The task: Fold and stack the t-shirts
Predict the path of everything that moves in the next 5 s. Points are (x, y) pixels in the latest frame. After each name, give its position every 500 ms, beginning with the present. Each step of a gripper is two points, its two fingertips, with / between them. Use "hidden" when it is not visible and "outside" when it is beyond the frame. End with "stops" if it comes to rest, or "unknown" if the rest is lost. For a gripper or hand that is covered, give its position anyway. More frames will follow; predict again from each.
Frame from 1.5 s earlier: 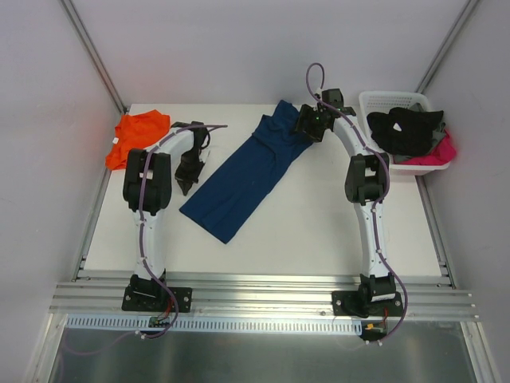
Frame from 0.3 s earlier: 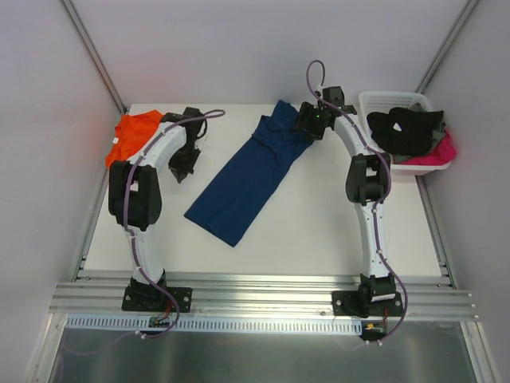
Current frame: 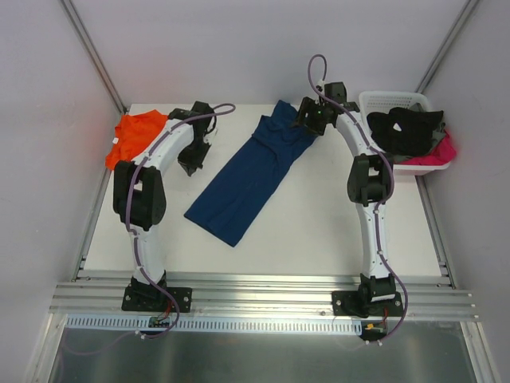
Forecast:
dark blue t-shirt: (251, 175) (251, 175) (251, 175) (254, 178) (263, 184) stops
robot's left gripper: (190, 175)/(191, 175) (201, 184)/(222, 192) (219, 198)/(236, 204) (221, 208)/(239, 213) (251, 227)/(268, 238) (256, 230)/(274, 243) (237, 188)/(259, 206) (209, 208)/(228, 216) (212, 235)/(229, 236) (218, 243)/(234, 241) (224, 253)/(240, 246)
robot's right gripper: (291, 127)/(304, 133) (291, 128)/(304, 133) (286, 134)/(300, 139) (283, 133)/(296, 138) (278, 131)/(290, 137) (268, 132)/(281, 136) (292, 114)/(307, 118) (298, 214)/(313, 219) (298, 241)/(311, 245) (292, 251)/(304, 256) (290, 254)/(302, 261)

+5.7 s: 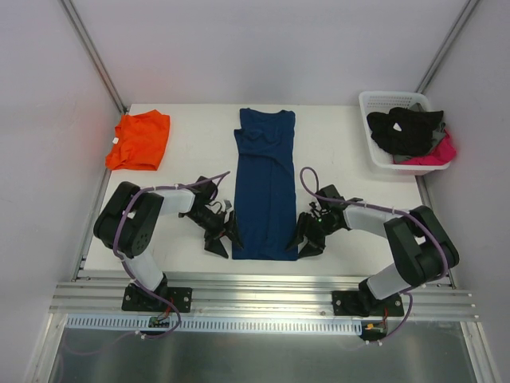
dark blue t-shirt: (265, 185) (265, 185) (265, 185) (266, 184) (265, 184) (265, 178) (265, 167) (266, 160) (267, 157) (266, 153) (265, 152)
robot's left gripper: (229, 255)/(243, 247) (236, 246)/(249, 238) (236, 249)/(246, 243) (247, 250)/(250, 249) (245, 250)/(246, 250) (246, 238)/(247, 238) (240, 214)/(241, 214) (246, 186)/(247, 186) (248, 170)/(249, 170) (243, 159)/(243, 159) (243, 157)/(244, 157)
robot's right gripper: (286, 249)/(297, 256) (283, 244)/(293, 251) (283, 243)/(292, 250) (286, 246)/(291, 250) (290, 247)/(290, 247) (285, 228)/(285, 228) (289, 207)/(289, 207) (292, 190)/(292, 190) (294, 164)/(294, 164) (290, 152)/(290, 152) (288, 151)/(288, 151)

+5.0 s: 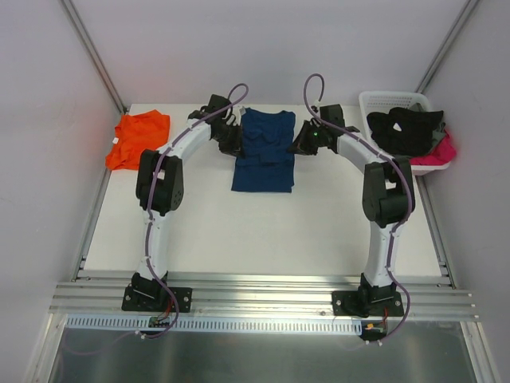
dark blue t-shirt: (265, 152) (263, 150) (261, 149) (261, 149) (262, 152) (265, 168) stops
robot's left gripper: (243, 157)/(244, 157) (240, 151)/(240, 151) (221, 150)/(244, 150) (228, 157)/(229, 157) (216, 158)/(217, 158) (208, 154)/(209, 154) (207, 149)/(207, 149) (202, 152)/(202, 152) (199, 152)/(199, 152) (199, 156)/(200, 156) (203, 162)/(207, 161)
robot's right gripper: (288, 151)/(288, 151) (285, 149)/(285, 149) (279, 145)/(294, 150) (257, 149)/(272, 153) (248, 172)/(262, 177) (256, 194)/(270, 200) (258, 191)/(272, 196) (255, 186)/(269, 192) (252, 175)/(266, 180) (253, 151)/(268, 155) (261, 160)/(276, 164)

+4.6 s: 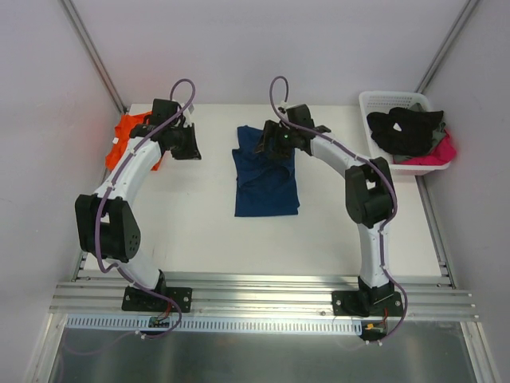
robot's left gripper: (200, 157)/(201, 157) (201, 163)/(210, 162) (194, 165)/(218, 161) (194, 165)/(218, 161) (192, 164)/(217, 160) (191, 163)/(216, 160) (190, 162)/(215, 160) (187, 164)/(212, 162) stops
robot's right gripper: (254, 153)/(268, 157) (262, 162)/(277, 167) (264, 175)/(279, 180) (265, 183)/(280, 187) (262, 155)/(277, 158) (261, 155)/(277, 158) (248, 172)/(264, 174) (244, 172)/(259, 175) (240, 144)/(256, 146) (243, 170)/(259, 173) (235, 175)/(251, 177)

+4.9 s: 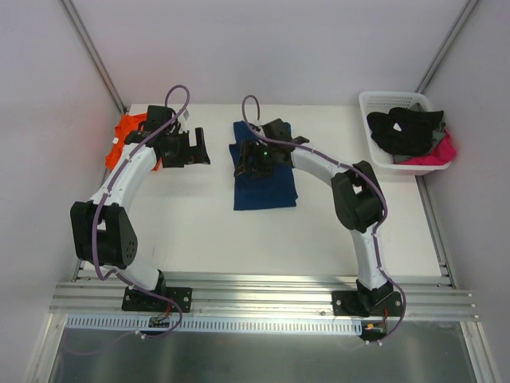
robot's left gripper: (184, 165)/(209, 162) (184, 165)/(209, 162) (184, 173)/(209, 170) (222, 173)/(240, 168) (249, 174)/(264, 168) (251, 174)/(267, 167) (249, 166)/(265, 160) (241, 153)/(256, 147) (244, 164)/(256, 157) (248, 174)/(257, 169) (252, 171)/(256, 170)
robot's right gripper: (235, 175)/(251, 177) (232, 169)/(248, 171) (233, 143)/(248, 144) (266, 132)/(283, 134) (284, 156)/(302, 159) (271, 182)/(287, 186) (262, 192)/(278, 195) (260, 195)/(277, 198) stops

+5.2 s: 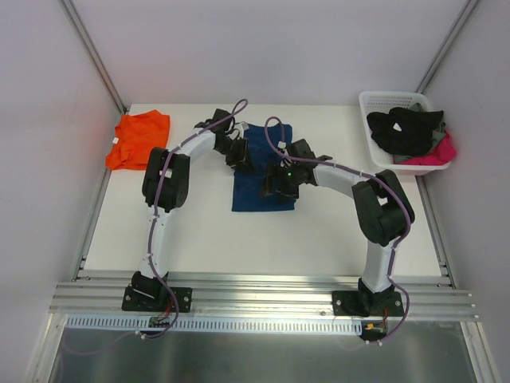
robot's left gripper: (252, 172)/(254, 171) (245, 154)/(249, 153) (233, 147)/(254, 143) (213, 154)/(232, 150) (217, 194)/(234, 187) (220, 199)/(237, 190) (228, 208)/(242, 198) (233, 207)/(241, 202) (235, 208)/(240, 205) stops
robot's right gripper: (259, 197)/(275, 200) (258, 198)/(274, 201) (256, 199)/(273, 202) (274, 181)/(292, 186) (286, 205)/(302, 215) (281, 197)/(293, 206) (278, 199)/(288, 207) (277, 204)/(286, 211) (282, 212)/(288, 216) (284, 209)/(291, 214) (285, 206)/(289, 209)

